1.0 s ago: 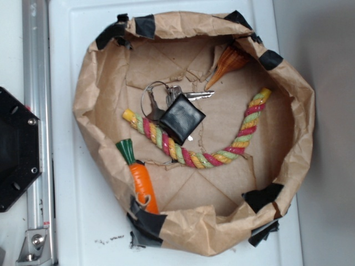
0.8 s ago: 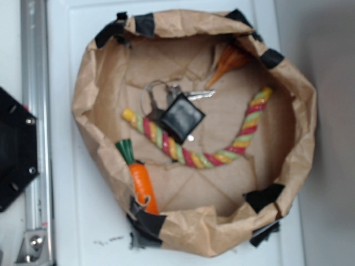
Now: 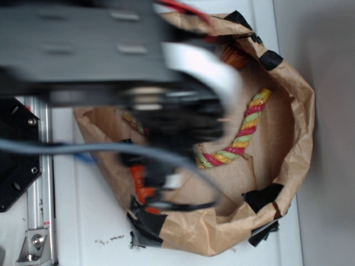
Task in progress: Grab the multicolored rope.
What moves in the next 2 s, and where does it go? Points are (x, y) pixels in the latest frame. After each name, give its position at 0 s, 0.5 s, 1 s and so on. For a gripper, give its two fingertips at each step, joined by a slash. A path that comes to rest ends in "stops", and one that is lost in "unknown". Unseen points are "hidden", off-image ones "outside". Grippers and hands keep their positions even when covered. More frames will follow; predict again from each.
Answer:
multicolored rope: (203, 160) (203, 160) (203, 160) (203, 157) (203, 152)
robot gripper: (180, 86)/(169, 147) (216, 121)/(218, 168) (217, 141)/(227, 177) (218, 144)/(222, 159) (216, 137)/(221, 153)

